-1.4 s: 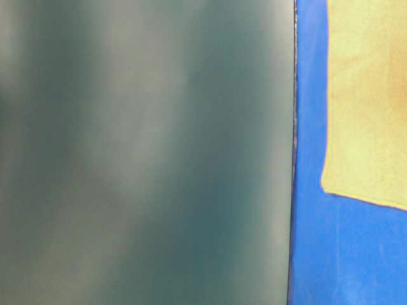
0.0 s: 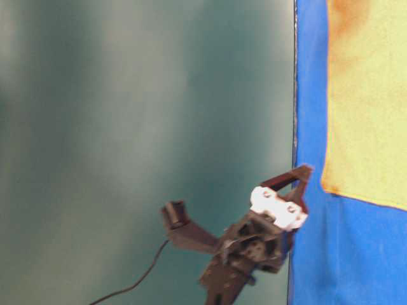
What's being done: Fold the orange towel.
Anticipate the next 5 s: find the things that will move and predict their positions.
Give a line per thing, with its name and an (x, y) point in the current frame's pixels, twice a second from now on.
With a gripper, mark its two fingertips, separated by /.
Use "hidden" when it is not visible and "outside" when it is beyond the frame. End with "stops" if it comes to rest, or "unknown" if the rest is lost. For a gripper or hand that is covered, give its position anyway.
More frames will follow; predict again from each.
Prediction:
orange towel: (369, 102) (367, 102) (364, 102) (361, 102) (355, 101) (370, 102) (387, 101) (391, 102) stops
robot's left gripper: (291, 188)/(301, 162) (318, 179)/(328, 161) (328, 169)/(330, 167) (300, 167)/(301, 165) (285, 166)/(286, 164) (333, 168)/(335, 167) (404, 189)/outside outside outside (403, 184)/outside (314, 174)/(344, 176)

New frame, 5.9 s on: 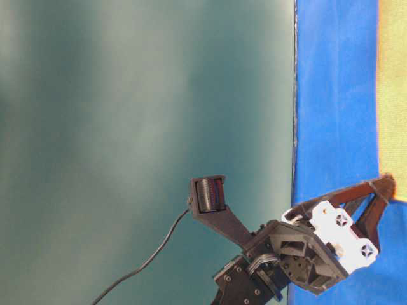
orange towel: (392, 104) (385, 105) (377, 107) (365, 105) (347, 98) (338, 62) (327, 64) (324, 44) (333, 54) (345, 74) (356, 95)
robot's left gripper: (363, 183)/(392, 177) (382, 187)/(393, 185) (380, 187)/(383, 187) (287, 178)/(289, 177) (280, 174)/(283, 174) (269, 103)/(271, 103) (249, 21)/(252, 19) outside outside (387, 68)/(393, 67) (406, 128)/outside
robot's right gripper: outside outside outside outside outside outside (228, 102)/(224, 95) (225, 92)/(220, 85) (222, 51)/(218, 45) (259, 112)/(254, 106) (265, 133)/(259, 127)

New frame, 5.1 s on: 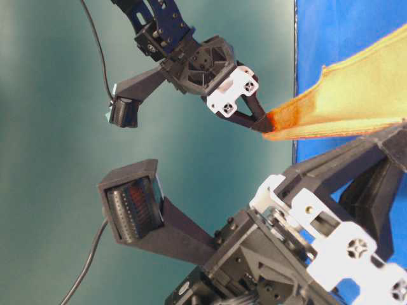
orange towel: (358, 98) (360, 105) (365, 117) (365, 117) (365, 117) (365, 117) (365, 117) (367, 116) (367, 116) (364, 117) (360, 118)
robot's left gripper: (406, 128)/outside (392, 127)/outside (360, 218)/outside (233, 268)/(247, 290) (213, 286)/(221, 299) (211, 248)/(218, 246) (253, 196)/(265, 177) (303, 180)/(319, 160) (319, 168)/(321, 166) (299, 166)/(301, 164) (285, 167)/(286, 165)
robot's right gripper: (266, 134)/(260, 128) (271, 139)/(254, 122) (255, 118)/(240, 101) (202, 37)/(199, 31) outside/(205, 2) (215, 27)/(213, 20) (276, 76)/(267, 59) (327, 86)/(316, 69) (331, 81)/(327, 74) (314, 83)/(311, 76) (298, 89)/(294, 82)

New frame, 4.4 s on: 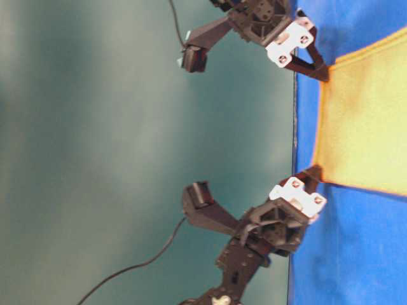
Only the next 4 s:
orange towel: (365, 117) (361, 118) (356, 119) (352, 121) (362, 121) (372, 121) (380, 122) (379, 126) (379, 126)
robot's left gripper: (310, 167)/(312, 165) (288, 167)/(290, 165) (270, 168)/(272, 166) (299, 177)/(301, 176) (368, 189)/(373, 189) outside (385, 192)/outside (257, 234)/(277, 251) outside
robot's right gripper: (324, 82)/(320, 75) (299, 88)/(296, 81) (270, 87)/(267, 81) (284, 73)/(280, 69) (372, 50)/(363, 50) (404, 49)/(393, 50) outside/(385, 50) (239, 18)/(233, 26) outside

